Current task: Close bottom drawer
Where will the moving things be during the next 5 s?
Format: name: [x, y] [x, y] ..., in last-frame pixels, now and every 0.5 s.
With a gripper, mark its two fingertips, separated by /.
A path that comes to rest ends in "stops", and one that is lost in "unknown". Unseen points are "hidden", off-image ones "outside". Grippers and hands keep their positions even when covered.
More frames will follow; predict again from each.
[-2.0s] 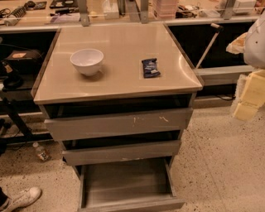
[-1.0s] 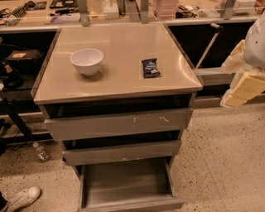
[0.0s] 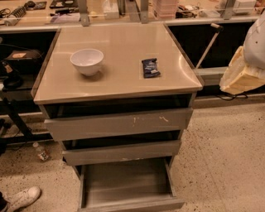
robot gripper with yellow fingers: [223, 89]/[221, 84] [225, 119]/[223, 113] [222, 160]/[220, 154] [217, 187]/[215, 181] [215, 192]/[214, 185] [206, 209]/[205, 203] [200, 210]/[200, 210] outside outside outside outside

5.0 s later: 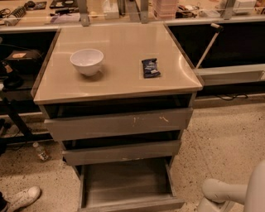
robot gripper with yellow fingers: outside outside [178, 210]/[177, 210] [174, 210]/[173, 210] [173, 210]/[172, 210] [169, 210]/[169, 210] [168, 210]/[168, 210] [164, 209]/[165, 206] [162, 206]/[162, 203] [162, 206]/[162, 203] [160, 207]/[162, 202]

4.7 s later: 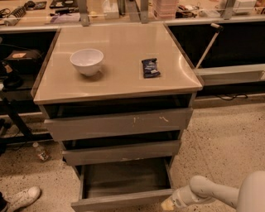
gray wooden drawer: [126, 183] [126, 181] [126, 180] [126, 179] [126, 179] [126, 179] [126, 179] [126, 178] [125, 176] [125, 174] [125, 174]
robot gripper with yellow fingers: [162, 206]/[162, 203] [159, 208]/[162, 201] [157, 210]/[162, 199] [155, 210]/[162, 198] [159, 210]/[162, 200] [160, 205]/[162, 201] [159, 200]/[160, 198] [157, 196]/[157, 193] [156, 195]/[157, 192] [156, 195]/[157, 192] [153, 199]/[158, 189]

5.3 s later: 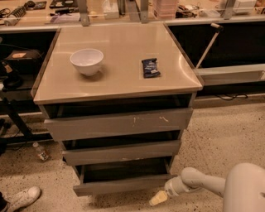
robot gripper with yellow fingers: [151, 203]/[159, 187] [152, 201]/[158, 189] [154, 198]/[157, 190] [155, 196]/[157, 192] [156, 195]/[157, 192] [155, 190]/[156, 187] [155, 187]/[156, 184] [155, 186]/[155, 183] [154, 185]/[155, 182] [152, 187]/[156, 181] [149, 192]/[158, 178]

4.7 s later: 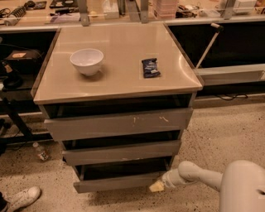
gray wooden drawer: [125, 171] [124, 167] [124, 166] stops
robot gripper with yellow fingers: [150, 190]/[157, 179] [149, 193]/[158, 177] [150, 192]/[157, 178] [152, 188]/[156, 180] [154, 185]/[155, 182] [154, 185]/[155, 182] [154, 182]/[155, 179] [153, 176]/[154, 173] [151, 176]/[154, 171] [150, 177]/[154, 171] [149, 179]/[155, 170]

